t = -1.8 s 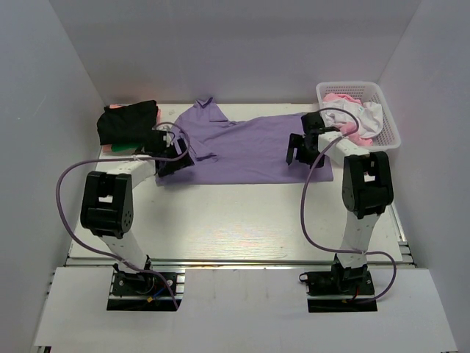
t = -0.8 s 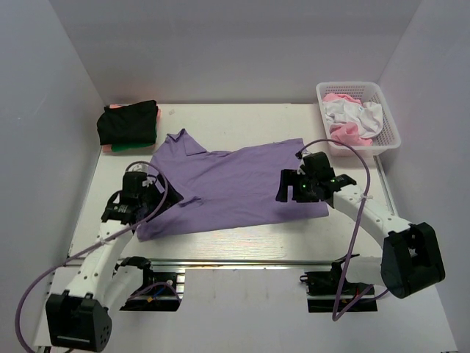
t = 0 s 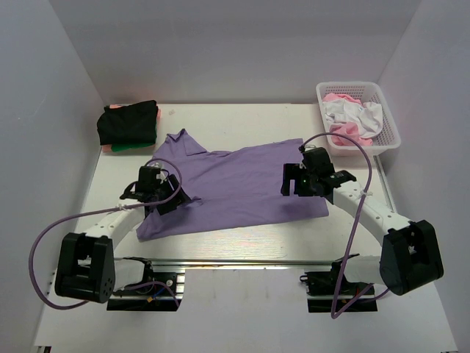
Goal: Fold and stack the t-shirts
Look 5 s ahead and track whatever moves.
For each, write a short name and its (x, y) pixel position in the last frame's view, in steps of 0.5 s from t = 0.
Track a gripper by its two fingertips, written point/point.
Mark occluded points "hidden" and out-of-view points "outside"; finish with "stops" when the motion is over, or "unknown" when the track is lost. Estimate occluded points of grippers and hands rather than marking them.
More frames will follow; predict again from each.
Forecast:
robot's left gripper: (177, 207)/(190, 199) (188, 196)/(188, 196) (203, 180)/(203, 180) (197, 174)/(217, 175) (183, 132)/(204, 130) (172, 137)/(192, 137) (167, 132)/(187, 133) (172, 129)/(184, 131) (177, 130)/(177, 130) (172, 132)/(172, 132) (172, 141)/(172, 141)
robot's right gripper: (282, 191)/(303, 191) (284, 190)/(306, 190) (285, 191)/(307, 192) (285, 192)/(307, 192) (281, 160)/(303, 161) (284, 150)/(306, 152) (284, 152)/(305, 155) (284, 154)/(305, 157) (285, 143)/(306, 146) (282, 135)/(301, 141) (288, 135)/(304, 140)

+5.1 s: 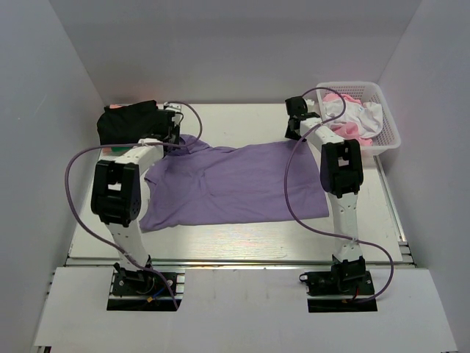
purple t-shirt: (232, 185) (234, 186) (236, 190) (237, 194) stops
robot's left gripper: (171, 143)/(171, 143) (168, 156)/(168, 156) (166, 169)/(166, 169) (164, 190)/(164, 190) (151, 215)/(175, 206) (157, 202)/(180, 194) (163, 196)/(185, 188) (163, 204)/(184, 195) (162, 204)/(183, 195) (160, 203)/(181, 194) (155, 207)/(177, 198)
robot's right gripper: (293, 137)/(301, 139) (299, 140)/(299, 140) (303, 140)/(303, 140) (314, 151)/(314, 151) (316, 164)/(316, 164) (312, 170)/(315, 171) (309, 167)/(316, 170) (309, 164)/(315, 167) (313, 164)/(313, 164) (317, 156)/(317, 156) (325, 166)/(325, 166)

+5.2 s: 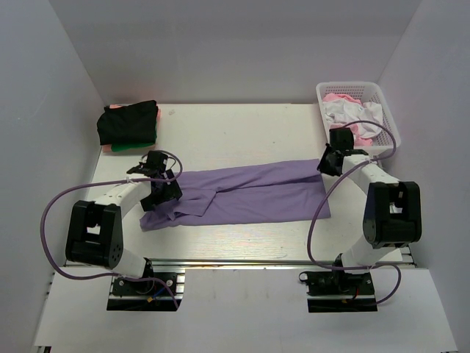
purple t-shirt: (239, 194) (239, 194) (237, 191) (239, 184) stops
robot's left gripper: (154, 208)/(176, 199) (156, 188)/(178, 179) (177, 187)/(196, 178) (214, 121)/(227, 117) (254, 118)/(268, 117) (249, 111)/(264, 112) (227, 45)/(249, 50) (179, 182)/(201, 177) (167, 211)/(189, 203) (178, 217)/(199, 211) (200, 237)/(220, 237)
robot's right gripper: (323, 171)/(323, 171) (314, 168)/(335, 176) (290, 167)/(307, 173) (272, 212)/(289, 212) (244, 250)/(252, 241) (229, 238)/(238, 223) (255, 216)/(274, 206) (236, 229)/(252, 216) (234, 231)/(253, 219) (248, 241)/(267, 229) (259, 240)/(280, 233)

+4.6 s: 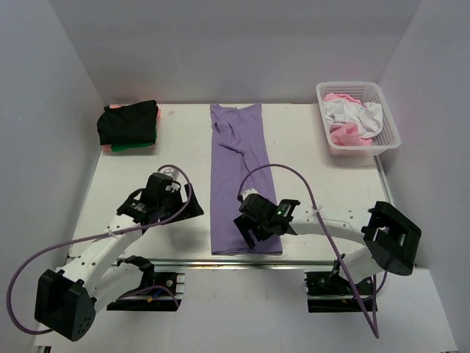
purple t-shirt: (242, 183) (242, 183) (242, 183) (242, 183) (242, 176) (241, 161) (241, 154) stops
robot's left gripper: (181, 218)/(203, 212) (202, 240)/(221, 241) (209, 251)/(222, 253) (215, 252)/(216, 252) (225, 229)/(225, 229) (220, 192)/(220, 192) (218, 159)/(218, 159) (216, 152)/(216, 152) (202, 140)/(218, 135) (197, 142)/(216, 137) (207, 185)/(225, 185)
robot's right gripper: (248, 241)/(267, 228) (262, 244)/(283, 237) (270, 245)/(280, 244) (273, 246)/(274, 246) (271, 226)/(271, 226) (270, 184)/(270, 184) (265, 159)/(265, 159) (266, 150)/(266, 150) (259, 135)/(269, 135) (266, 149)/(283, 150) (267, 183)/(284, 184)

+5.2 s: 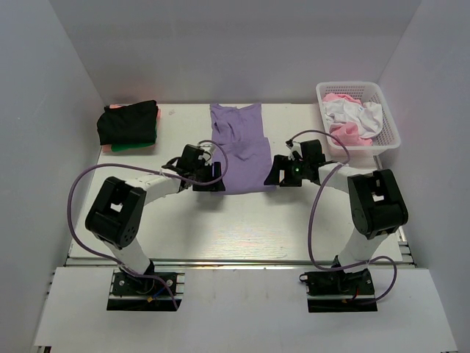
purple t-shirt: (240, 152) (240, 152) (242, 165) (246, 182) (243, 180) (242, 171) (241, 163) (239, 160) stops
robot's left gripper: (211, 188)/(225, 189) (216, 192)/(216, 192) (218, 201)/(218, 201) (224, 200)/(224, 200) (215, 173)/(215, 173) (212, 149)/(212, 149) (211, 139)/(211, 139) (197, 128)/(213, 121) (221, 137)/(236, 133) (218, 143)/(232, 138) (213, 134)/(229, 132)
robot's right gripper: (265, 183)/(279, 184) (267, 184)/(272, 185) (274, 196)/(274, 196) (280, 201)/(280, 201) (277, 178)/(277, 178) (276, 153)/(276, 153) (271, 136)/(271, 136) (264, 124)/(274, 126) (246, 155)/(254, 157) (248, 168)/(253, 172) (255, 151)/(267, 149)

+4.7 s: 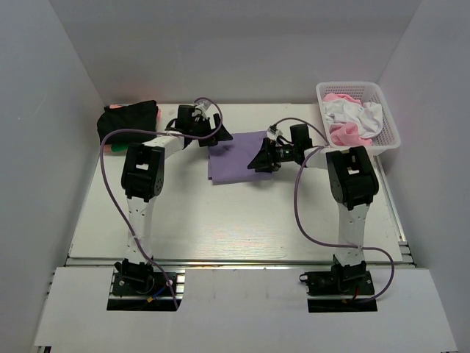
purple t-shirt: (239, 157) (240, 157) (240, 157) (234, 155) (223, 150) (183, 118) (157, 103) (138, 103) (129, 106) (118, 122) (115, 125)
robot's left gripper: (218, 142)/(232, 138) (205, 133)/(223, 131) (206, 159)/(225, 158) (223, 157)/(223, 157) (207, 139)/(208, 140) (176, 101)/(177, 101) (145, 87)/(146, 88) (117, 84)/(118, 84) (108, 89)/(115, 92) (88, 88)/(113, 91) (118, 104)/(140, 107)
robot's right gripper: (248, 166)/(255, 169) (267, 144)/(284, 142) (289, 154)/(311, 156) (296, 156)/(318, 159) (304, 154)/(327, 158) (304, 157)/(327, 161) (301, 157)/(324, 160) (295, 155)/(317, 159) (293, 150)/(315, 154) (289, 153)/(310, 156) (289, 153)/(310, 156)

